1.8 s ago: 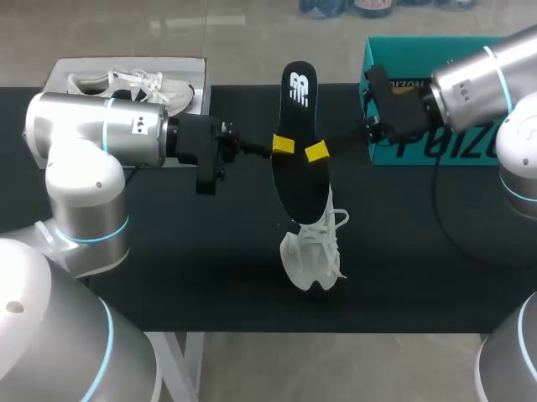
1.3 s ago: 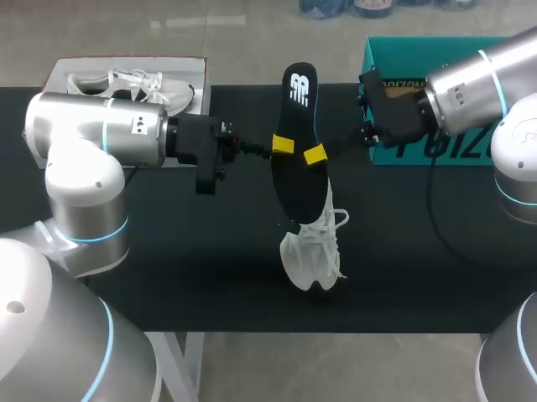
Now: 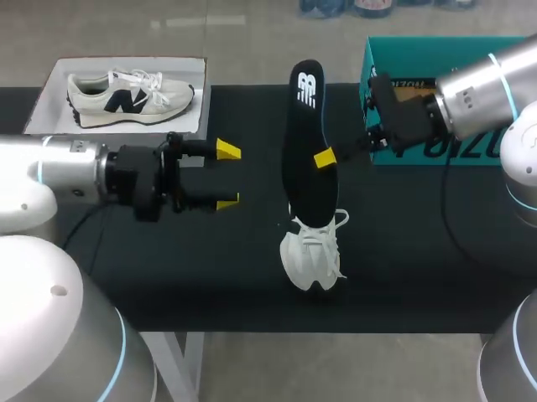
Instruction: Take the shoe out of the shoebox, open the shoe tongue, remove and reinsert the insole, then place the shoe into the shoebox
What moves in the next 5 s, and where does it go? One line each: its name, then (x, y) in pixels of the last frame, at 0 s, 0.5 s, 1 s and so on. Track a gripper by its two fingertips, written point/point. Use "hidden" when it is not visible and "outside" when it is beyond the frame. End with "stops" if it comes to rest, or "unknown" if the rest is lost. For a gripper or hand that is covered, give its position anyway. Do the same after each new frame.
black insole: (309, 149) (309, 150) (309, 150) (309, 150) (309, 150) (309, 150) (309, 150) (309, 150) (309, 150) (310, 140) (312, 127)
robot's left gripper: (239, 157)/(237, 197) (229, 170)/(229, 212) (229, 170)/(229, 212) (229, 170)/(229, 212) (226, 171)/(225, 214) (198, 173)/(190, 224) (190, 168)/(175, 218) (189, 173)/(170, 220) (175, 172)/(154, 215) stops
robot's right gripper: (316, 163)/(317, 163) (316, 164)/(316, 164) (315, 164)/(316, 164) (315, 164)/(316, 164) (315, 164)/(316, 164) (315, 164)/(316, 164) (315, 164)/(316, 164) (315, 164)/(316, 164) (315, 164)/(316, 164) (315, 164)/(316, 164) (322, 147)/(323, 147)

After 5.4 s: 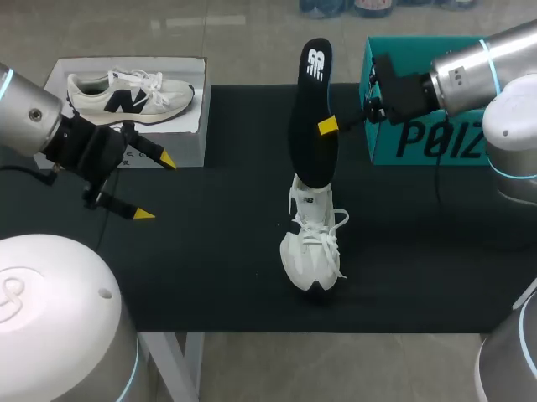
black insole: (313, 117) (310, 116) (315, 123) (319, 133) (315, 151) (311, 168) (309, 178) (311, 176) (312, 176) (311, 181) (309, 200)
robot's right gripper: (320, 130)/(320, 131) (316, 129)/(316, 129) (321, 132)/(321, 132) (324, 148)/(324, 148) (319, 159)/(319, 158) (315, 181)/(316, 181) (313, 189)/(315, 188) (308, 180)/(312, 178) (310, 162)/(313, 161) (311, 169)/(311, 169) (306, 196)/(307, 196)

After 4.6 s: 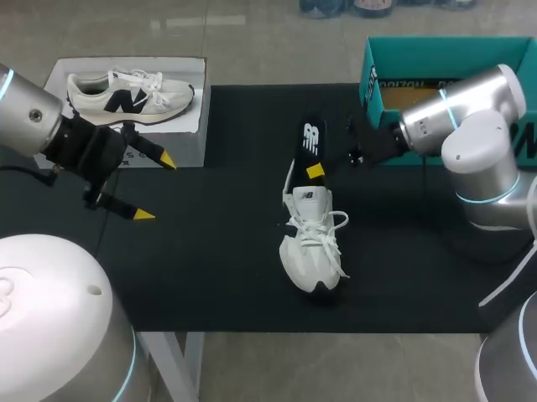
black insole: (310, 185) (309, 205) (310, 205) (311, 205) (312, 204) (313, 206) (315, 216) (315, 218) (316, 222) (316, 228) (316, 229)
robot's right gripper: (309, 174)/(309, 174) (307, 198)/(307, 198) (299, 187)/(306, 183) (300, 179)/(310, 173) (306, 173)/(309, 171) (307, 183)/(308, 183) (305, 193)/(308, 192) (308, 178)/(311, 177) (309, 184)/(310, 183) (311, 197)/(311, 197) (304, 183)/(313, 177)

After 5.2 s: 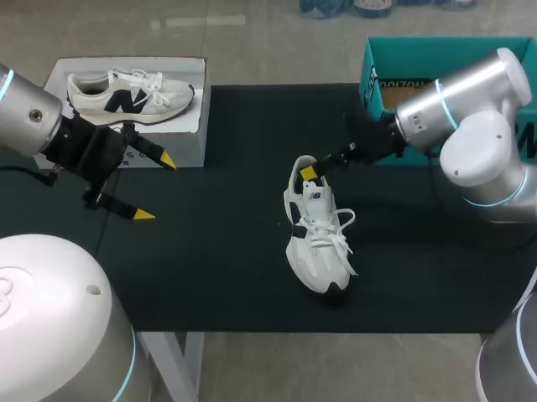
robot's right gripper: (303, 176)/(318, 168) (308, 173)/(331, 166) (299, 178)/(333, 172) (305, 178)/(324, 175) (307, 184)/(307, 184) (311, 195)/(311, 195) (314, 183)/(315, 183) (316, 193)/(316, 193) (312, 188)/(312, 188) (315, 183)/(315, 183) (314, 187)/(314, 187)

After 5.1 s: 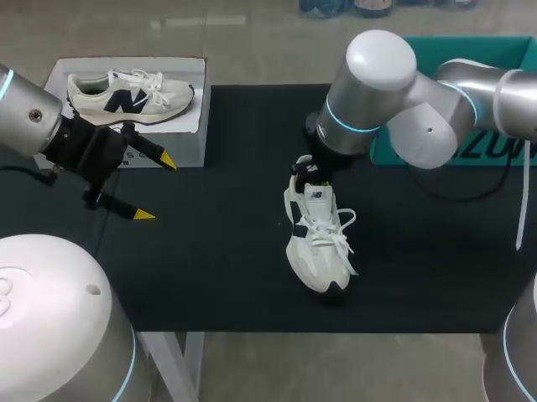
robot's right gripper: (314, 185)/(314, 185) (320, 180)/(320, 180) (316, 192)/(316, 192) (316, 181)/(316, 181) (318, 195)/(318, 195) (311, 206)/(311, 206) (315, 189)/(316, 189) (313, 193)/(313, 193) (313, 189)/(313, 189) (310, 201)/(311, 201) (298, 206)/(327, 202)

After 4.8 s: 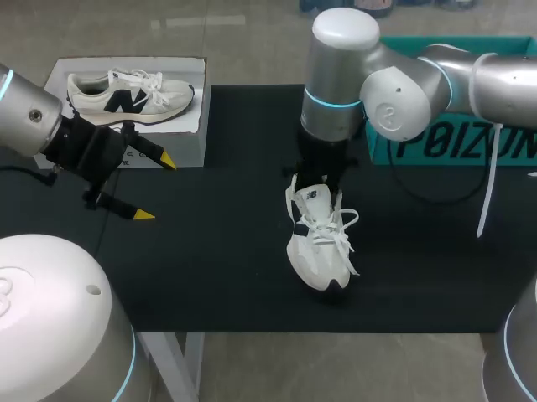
robot's right gripper: (305, 203)/(322, 201) (291, 202)/(329, 195) (295, 190)/(335, 182) (310, 208)/(333, 203) (317, 207)/(317, 207) (328, 198)/(330, 197) (308, 208)/(336, 199) (311, 200)/(342, 180) (319, 201)/(338, 177) (309, 190)/(320, 159) (312, 197)/(304, 161)

